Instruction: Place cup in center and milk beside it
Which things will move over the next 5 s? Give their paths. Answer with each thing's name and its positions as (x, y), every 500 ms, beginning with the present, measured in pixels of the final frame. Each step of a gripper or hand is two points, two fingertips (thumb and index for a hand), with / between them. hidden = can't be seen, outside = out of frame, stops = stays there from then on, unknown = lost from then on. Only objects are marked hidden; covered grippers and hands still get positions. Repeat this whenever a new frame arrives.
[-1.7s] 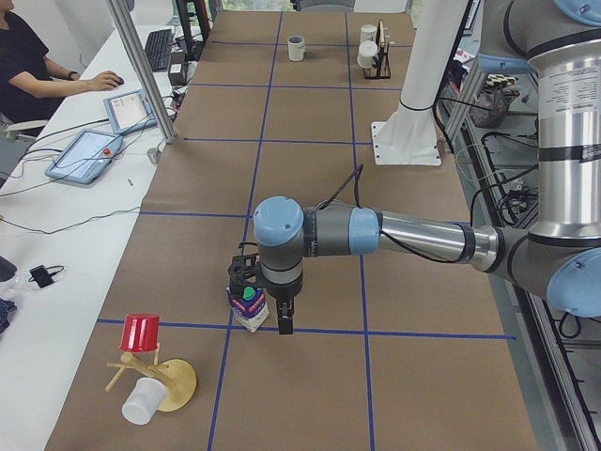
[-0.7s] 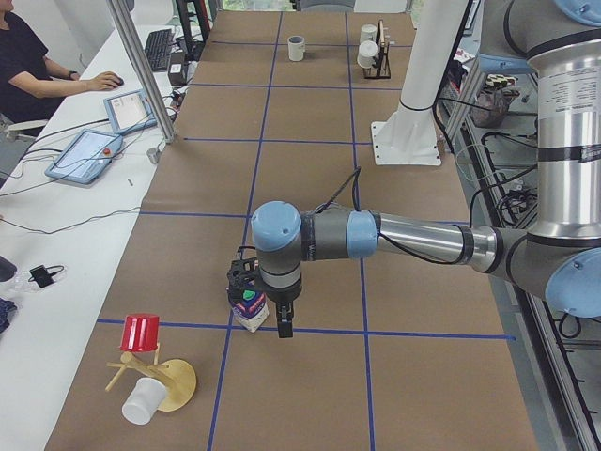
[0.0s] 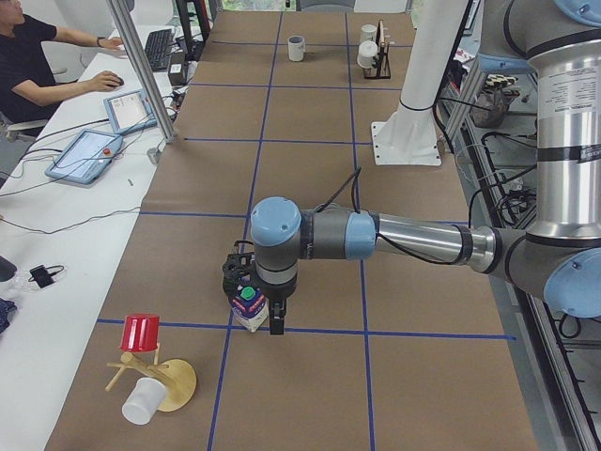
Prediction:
white mug: (297, 48) (297, 48) (297, 48) (297, 48) (297, 48) (287, 42) (275, 34) (264, 60) (256, 90) (260, 105) (263, 121)
hand on the right: (123, 50)/(131, 44) (140, 48)/(152, 41) (150, 47)/(164, 38) (146, 47)/(158, 38) (143, 47)/(152, 38) outside outside outside outside outside outside
robot's left gripper: (278, 331)/(280, 295) (273, 330)/(276, 295) (265, 325)/(269, 290) (264, 322)/(269, 287) (265, 321)/(269, 286) (266, 322)/(270, 287) (266, 319)/(270, 285) (266, 313)/(270, 278) (267, 316)/(270, 281) stops
robot's right gripper: (288, 6)/outside (286, 13)/(290, 6) (290, 31)/(290, 24) (295, 37)/(294, 30) (296, 41)/(296, 35) (296, 41)/(296, 40) (278, 27)/(278, 27) (251, 42)/(251, 41) (258, 85)/(258, 85) (267, 109)/(267, 109) (264, 118)/(264, 117)

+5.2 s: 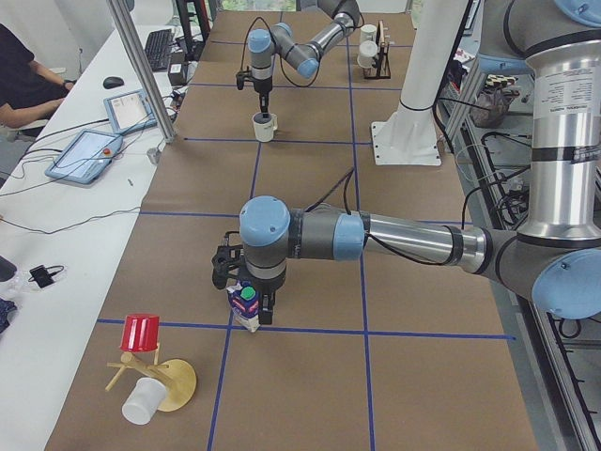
milk carton with green cap: (248, 307) (248, 307) (248, 307) (248, 307) (248, 307) (248, 307) (248, 307) (248, 305) (247, 300) (246, 295) (240, 259)
robot's left gripper: (266, 318)/(270, 283) (254, 301)/(260, 266) (249, 296)/(264, 264) (261, 306)/(279, 277) (250, 302)/(270, 276) (242, 305)/(263, 280) (237, 310)/(258, 286) (238, 309)/(259, 285) (243, 308)/(258, 289) (242, 296)/(252, 285) (223, 260)/(233, 249)
robot's right gripper: (265, 118)/(266, 115) (260, 100)/(261, 90) (259, 67)/(262, 58) (259, 46)/(261, 37) (260, 45)/(261, 36) (260, 47)/(262, 38) (260, 47)/(262, 38) stops

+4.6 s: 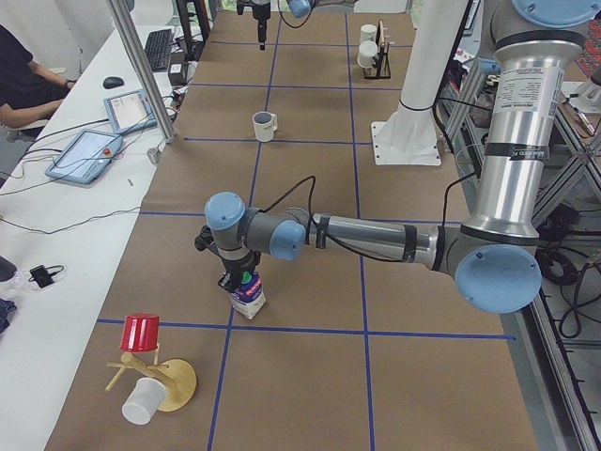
milk carton with green cap: (246, 294) (238, 245) (230, 196) (230, 164) (241, 150) (252, 136) (257, 132) stops
robot's left gripper: (240, 290)/(250, 278) (214, 244)/(224, 233) (212, 191)/(218, 180) (233, 145)/(236, 136) (249, 126)/(250, 117) (254, 126)/(256, 118) (258, 127)/(259, 119) (258, 126)/(261, 110) (249, 123)/(252, 105) (236, 178)/(244, 157) (240, 271)/(250, 245)
robot's right gripper: (263, 51)/(264, 41) (263, 51)/(264, 42) (263, 52)/(264, 43) (264, 53)/(265, 43) (266, 53)/(267, 43) (266, 53)/(267, 43) (266, 53)/(267, 43) (266, 53)/(268, 43) (263, 49)/(264, 40) (261, 40)/(262, 30) (264, 24)/(265, 14)

